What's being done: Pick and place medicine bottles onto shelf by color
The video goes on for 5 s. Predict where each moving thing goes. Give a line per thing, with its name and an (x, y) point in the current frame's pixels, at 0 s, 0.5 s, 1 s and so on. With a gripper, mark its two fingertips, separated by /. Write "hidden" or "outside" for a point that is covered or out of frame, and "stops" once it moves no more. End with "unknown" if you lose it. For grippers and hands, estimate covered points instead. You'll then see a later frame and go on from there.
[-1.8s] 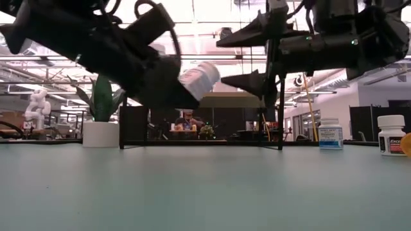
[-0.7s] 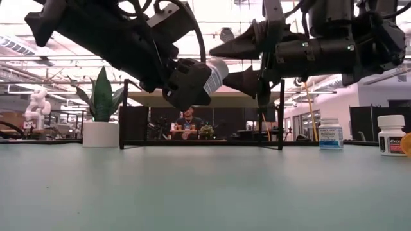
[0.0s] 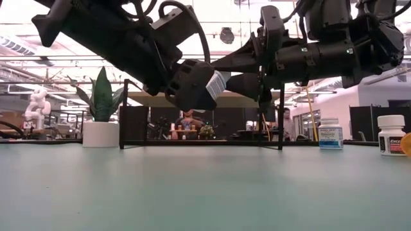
white bottle with blue label: (212, 84) (209, 98) (204, 58) (193, 50) (188, 75) (189, 77) stops
robot's left gripper: (199, 95)/(216, 105) (192, 111)/(207, 127) (167, 87)/(185, 94) (166, 88)/(186, 93) (168, 88)/(186, 95) (167, 90)/(185, 97) (167, 90)/(185, 98) (162, 95)/(179, 102) (155, 95)/(173, 101) (165, 96)/(184, 99) (167, 97)/(187, 98)
robot's right gripper: (212, 68)/(214, 82) (206, 76)/(210, 86) (203, 45)/(204, 48) (195, 36)/(195, 39) (187, 60)/(188, 63) (188, 67)/(189, 70) (189, 70)/(190, 72) (192, 55)/(195, 59) (243, 59)/(245, 63) (309, 85)/(312, 87) (351, 108)/(352, 111)

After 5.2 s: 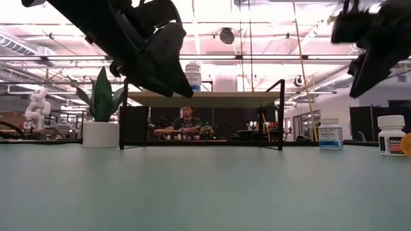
white Excedrin bottle with red label: (392, 135) (392, 135) (392, 135) (392, 135) (392, 135) (385, 131) (374, 124) (362, 116) (299, 100) (237, 85) (219, 84)
robot's left gripper: (173, 94)/(192, 95) (184, 87)/(203, 86) (199, 87)/(217, 85) (197, 91)/(216, 89) (193, 94)/(211, 92) (193, 93)/(211, 90) (193, 93)/(211, 91) (193, 94)/(211, 91) (201, 115)/(218, 121) (198, 146)/(214, 148) (201, 141)/(217, 143)
robot's right gripper: (358, 89)/(353, 98) outside outside outside/(405, 105) (381, 104)/(374, 102) (394, 134)/(386, 127) (398, 134)/(391, 130) (363, 109)/(359, 112) (262, 46)/(260, 51) (223, 70)/(222, 68) (220, 83)/(219, 82)

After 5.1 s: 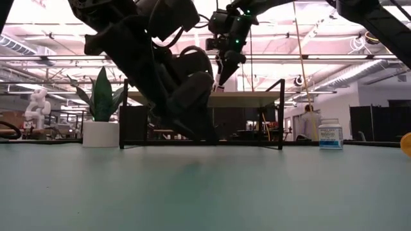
white Excedrin bottle with red label: (218, 84) (213, 85) hidden hidden hidden hidden hidden hidden (227, 89) (237, 83) (265, 65)
robot's left gripper: (200, 140)/(217, 142) (200, 138)/(217, 141) (206, 134)/(222, 137) (205, 134)/(222, 137) (204, 135)/(219, 139) (202, 134)/(218, 139) (202, 134)/(218, 139) (202, 134)/(218, 139) (202, 134)/(218, 138) (203, 134)/(220, 137) (222, 129)/(238, 124)
robot's right gripper: (220, 84)/(218, 83) (213, 84)/(212, 83) (211, 84)/(212, 83) (214, 85)/(215, 85) (213, 90)/(214, 90) (214, 87)/(215, 87) (215, 88)/(216, 88) (221, 91)/(220, 91) (227, 101)/(225, 101) (232, 83)/(231, 84) (259, 59)/(254, 64)

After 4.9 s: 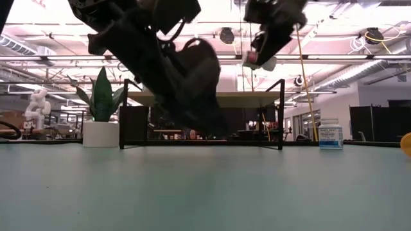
white Excedrin bottle with red label: (259, 61) (286, 81) (284, 84) (282, 87) (280, 87) (277, 87) (273, 73) (274, 54) hidden hidden hidden
robot's left gripper: (210, 132)/(228, 132) (243, 109)/(260, 95) (255, 94)/(271, 73) (262, 82)/(273, 64) (264, 79)/(271, 67) (257, 83)/(266, 74) (254, 71)/(263, 60) (261, 32)/(270, 18) outside outside outside
robot's right gripper: (256, 65)/(252, 68) (278, 80)/(271, 87) (281, 89)/(274, 99) (274, 85)/(267, 96) (273, 83)/(266, 94) (269, 72)/(262, 87) (293, 64)/(287, 82) (307, 28)/(296, 52) outside outside outside

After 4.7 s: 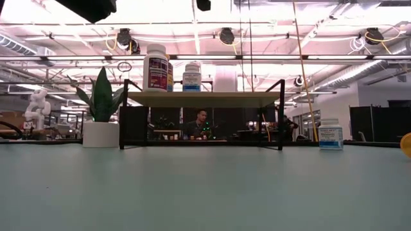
white Excedrin bottle with red label: hidden hidden hidden hidden hidden hidden (273, 3) (256, 17) (240, 13) (226, 48) hidden
robot's left gripper: outside outside outside outside outside outside (251, 66)/(267, 54) (221, 111)/(232, 114) (216, 145)/(225, 154) (226, 145)/(238, 148) (230, 140)/(241, 145)
robot's right gripper: outside outside outside outside outside outside outside outside/(248, 10) outside/(232, 7) (219, 40)/(221, 45) (205, 73)/(208, 76)

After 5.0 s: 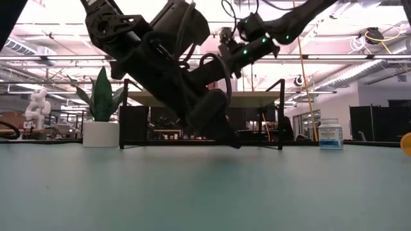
robot's left gripper: (230, 140)/(241, 145) (226, 144)/(236, 150) (227, 144)/(236, 150) (225, 145)/(234, 152) (222, 148)/(231, 156) (228, 144)/(238, 149) (235, 137)/(246, 141) (233, 139)/(243, 145) stops
robot's right gripper: (205, 73)/(208, 76) (206, 82)/(209, 84) (205, 81)/(209, 84) (206, 75)/(210, 78) (235, 47)/(237, 53) (301, 55)/(305, 55) (314, 79)/(323, 74) (323, 113)/(334, 110) (321, 119)/(332, 117) (323, 125)/(333, 124) (321, 122)/(327, 122)

